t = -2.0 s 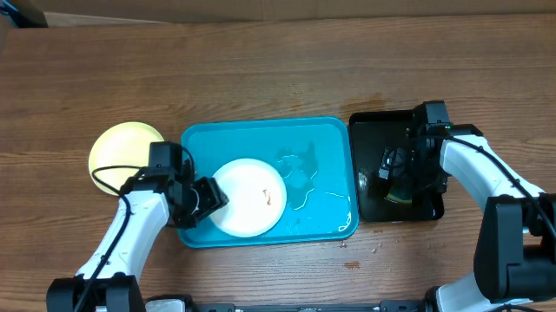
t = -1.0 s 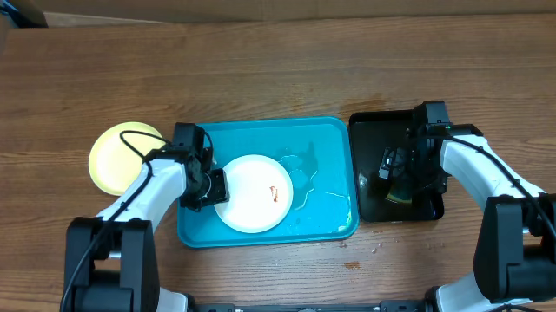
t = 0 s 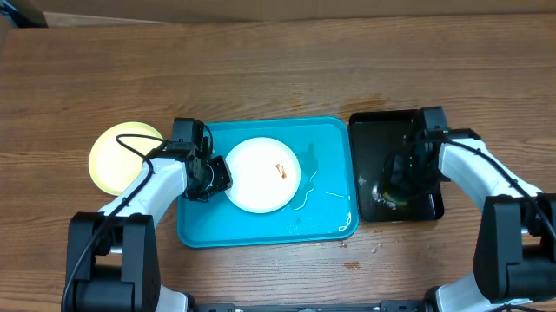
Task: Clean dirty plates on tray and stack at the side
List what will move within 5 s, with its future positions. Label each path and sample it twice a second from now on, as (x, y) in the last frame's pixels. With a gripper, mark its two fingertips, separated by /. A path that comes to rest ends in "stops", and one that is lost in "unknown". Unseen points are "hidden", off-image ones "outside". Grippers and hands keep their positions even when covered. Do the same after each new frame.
green and yellow sponge: (397, 190) (398, 190) (399, 189) (399, 190) (403, 185) (405, 183) (362, 165) (306, 151) (271, 161) stops
robot's left gripper: (221, 187)/(230, 182) (213, 183)/(225, 179) stops
robot's right gripper: (396, 189)/(402, 191) (391, 173)/(408, 177) (386, 189)/(415, 197) (388, 190)/(406, 194) (404, 184)/(405, 184) (408, 182)/(409, 182) (385, 168)/(386, 168) (294, 160)/(295, 159) (287, 161)/(297, 156) (287, 162)/(295, 158) (284, 166)/(284, 166)

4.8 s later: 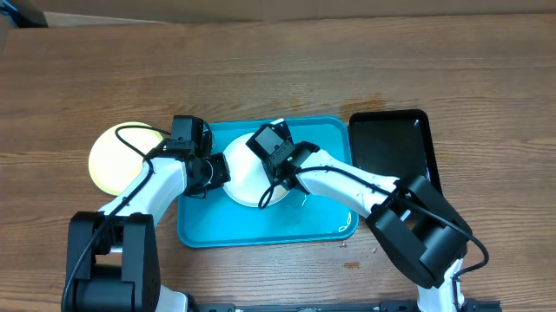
white plate: (259, 169) (259, 169) (259, 169) (259, 169) (259, 169) (259, 169) (259, 169) (260, 167) (269, 145) (297, 135) (294, 131)
green and yellow sponge: (270, 161) (268, 166) (288, 169) (338, 171) (388, 174) stops
robot's left gripper: (223, 178)/(223, 178) (222, 178)/(223, 178) (223, 178)/(223, 178) (223, 178)/(223, 178) (222, 178)/(223, 178) (220, 179)/(225, 177) (219, 179)/(226, 177) (221, 173)/(221, 173) (227, 146)/(227, 146) (268, 134)/(268, 134) (258, 130)/(258, 130)
robot's right gripper: (287, 164)/(288, 164) (277, 169)/(277, 169) (260, 168)/(260, 168) (330, 145)/(330, 145) (384, 173)/(394, 175) (385, 177)/(396, 179) (382, 169)/(398, 172) (371, 165)/(409, 173) stops

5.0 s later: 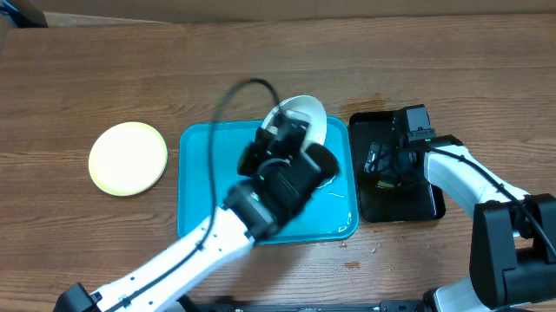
white plate: (294, 131) (210, 136) (125, 142) (127, 159) stops
robot's left gripper: (258, 130)/(258, 130) (145, 146)/(145, 146) (78, 172)/(78, 171) (92, 189)/(108, 161) (171, 150)/(199, 133) (212, 151)/(247, 144) stops
robot's right gripper: (371, 165)/(409, 172) (371, 165)/(409, 172) (371, 165)/(409, 172) (371, 165)/(409, 172) (371, 165)/(409, 172) (371, 165)/(409, 172) (371, 165)/(409, 172) (371, 165)/(409, 172) (382, 134)/(424, 142) (456, 156)/(511, 155) (466, 176)/(522, 168)

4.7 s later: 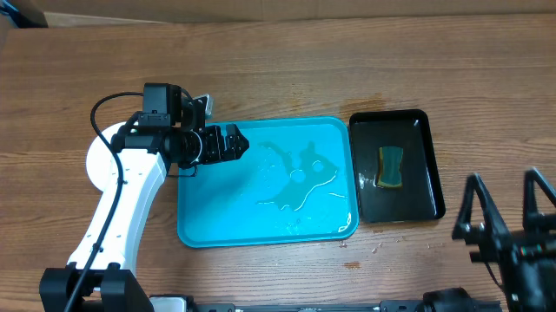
robot's left gripper: (211, 152)/(246, 144) (211, 152)/(246, 144) (211, 152)/(246, 144) (211, 152)/(246, 144) (211, 152)/(246, 144) (210, 150)/(245, 142) (183, 142)/(229, 151) (165, 161)/(218, 184) (151, 190)/(205, 205) (111, 170)/(170, 179) (149, 172)/(195, 171)
robot's right gripper: (475, 179)/(532, 174) (459, 177)/(513, 165) (418, 170)/(463, 163) (399, 178)/(440, 176) stops

